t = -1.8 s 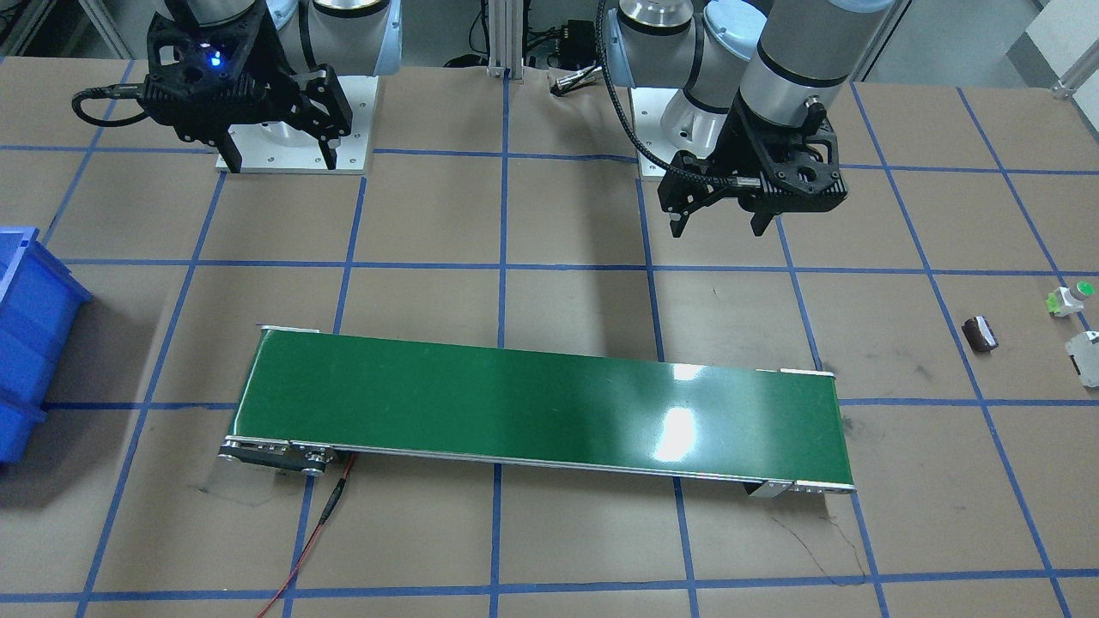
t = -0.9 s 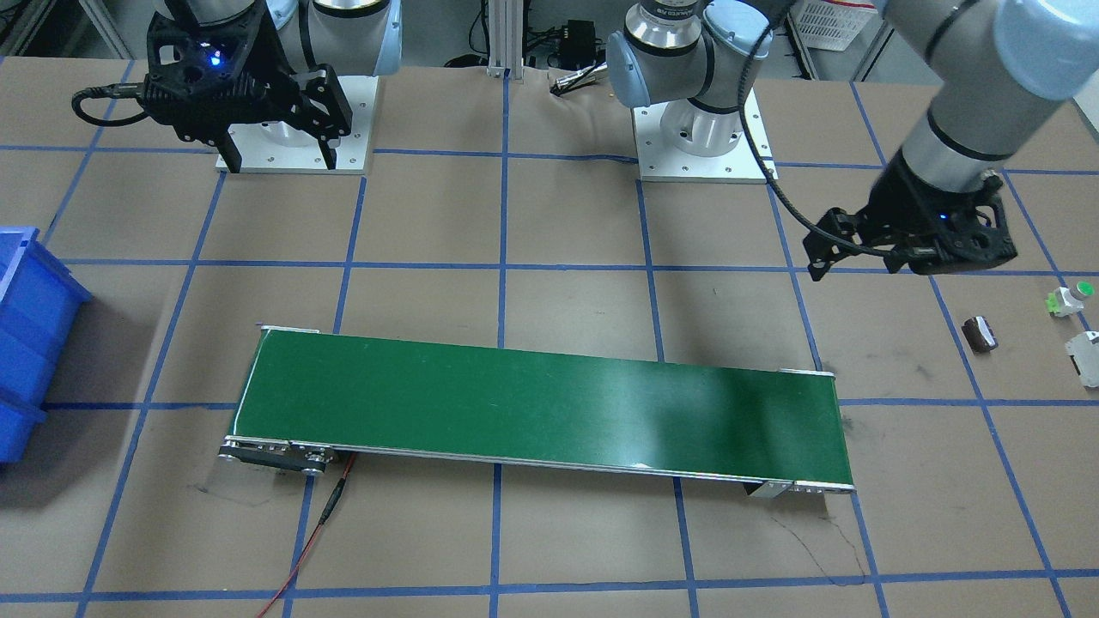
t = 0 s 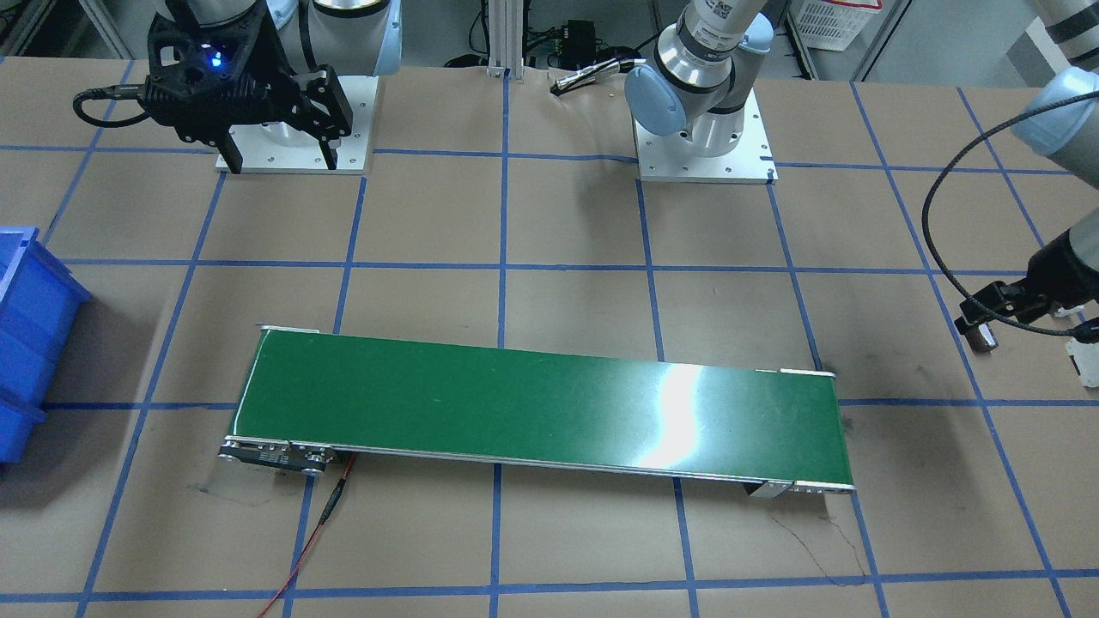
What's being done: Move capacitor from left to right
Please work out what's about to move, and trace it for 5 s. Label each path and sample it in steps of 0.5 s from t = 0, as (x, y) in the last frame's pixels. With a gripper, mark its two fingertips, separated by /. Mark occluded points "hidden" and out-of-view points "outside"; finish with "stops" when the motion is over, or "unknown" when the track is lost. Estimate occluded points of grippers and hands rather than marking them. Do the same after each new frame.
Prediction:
dark cylindrical capacitor: (979, 333) (979, 333) (979, 333) (981, 332) (986, 331) (993, 331) (1022, 346) (992, 365) (922, 388) (851, 411) (834, 428)
robot's left gripper: (1015, 319)/(960, 328) (1013, 323)/(965, 331) (1013, 326)/(965, 335) (1002, 333)/(956, 342) (1005, 324)/(961, 333) (996, 326)/(979, 330) (1042, 330)/(1019, 332) (986, 372)/(958, 369) (885, 392)/(859, 388) (848, 406)/(824, 403) (838, 418)/(816, 417)

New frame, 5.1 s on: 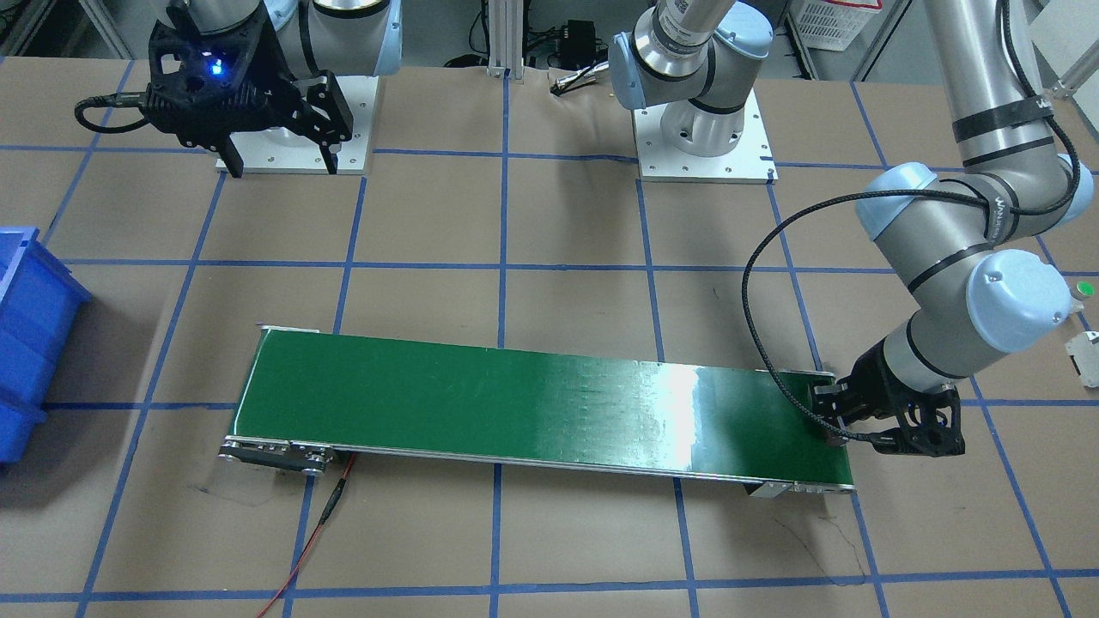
dark cylindrical capacitor: (833, 429) (813, 428) (783, 426) (753, 424) (724, 422) (696, 419) (666, 417) (629, 414) (598, 412) (566, 409) (532, 406)
robot's left gripper: (837, 419)/(814, 419) (825, 422)/(803, 423) (837, 391)/(773, 394) (859, 326)/(785, 331) (870, 306)/(795, 312) (875, 298)/(799, 303) stops
robot's right gripper: (331, 171)/(245, 175) (327, 195)/(240, 199) (328, 259)/(242, 264) (320, 314)/(241, 319) (320, 345)/(249, 356) (313, 363)/(247, 375) (322, 371)/(258, 383) (323, 373)/(260, 386) (324, 373)/(261, 385) (326, 374)/(265, 385) (333, 375)/(273, 385)

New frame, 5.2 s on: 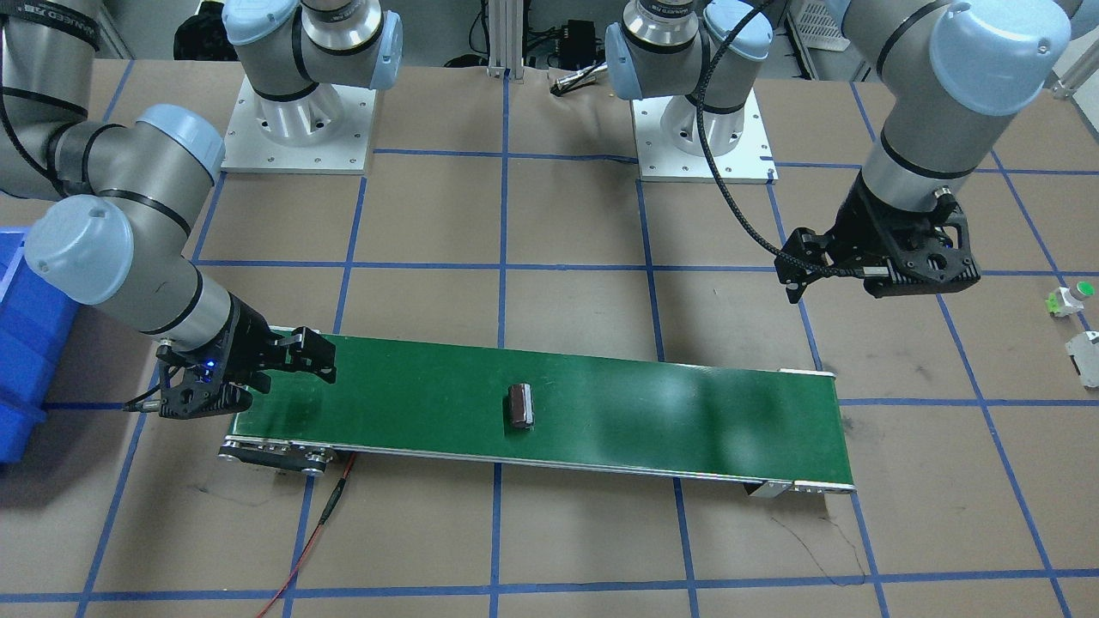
dark cylindrical capacitor: (520, 405) (499, 403) (463, 400) (427, 397) (394, 395) (370, 394) (346, 393) (226, 385) (137, 379) hidden hidden
robot's right gripper: (334, 376)/(274, 385) (334, 376)/(275, 385) (345, 374)/(287, 382) (355, 374)/(296, 381) (372, 376)/(313, 381) (374, 380)/(318, 384) (353, 384)/(303, 387) (272, 392)/(247, 393) (79, 362)/(47, 364) outside outside

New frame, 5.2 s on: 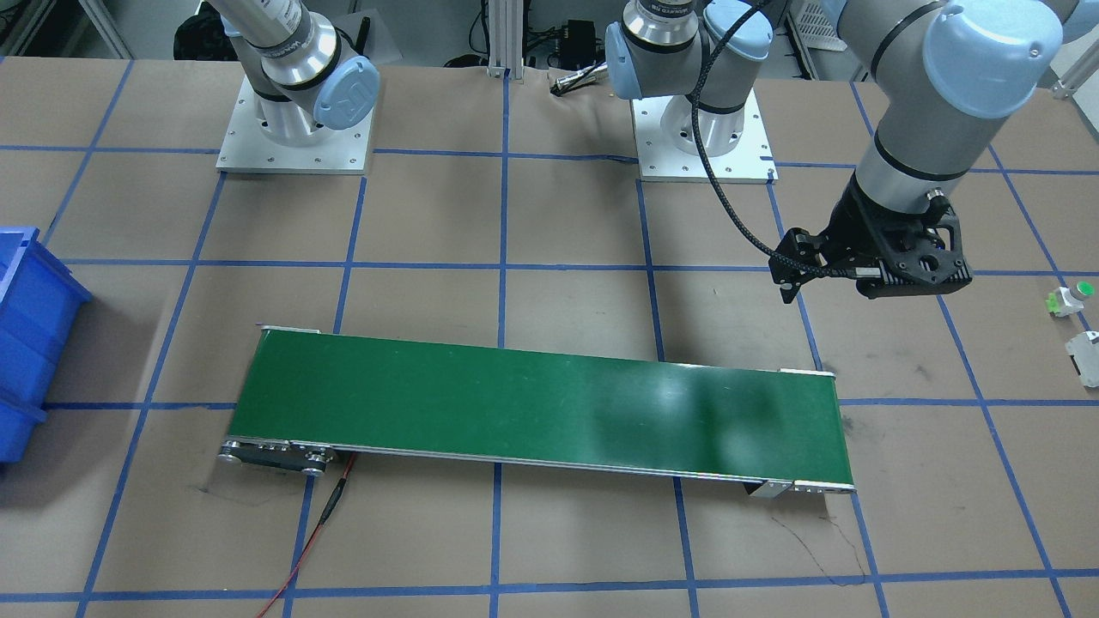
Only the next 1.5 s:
robot's left gripper: (864, 293)/(788, 298) (854, 296)/(778, 299) (827, 293)/(750, 293) (824, 292)/(747, 291)
robot's right gripper: outside (19, 273)/outside (197, 229)/(106, 236) (274, 221)/(185, 224)

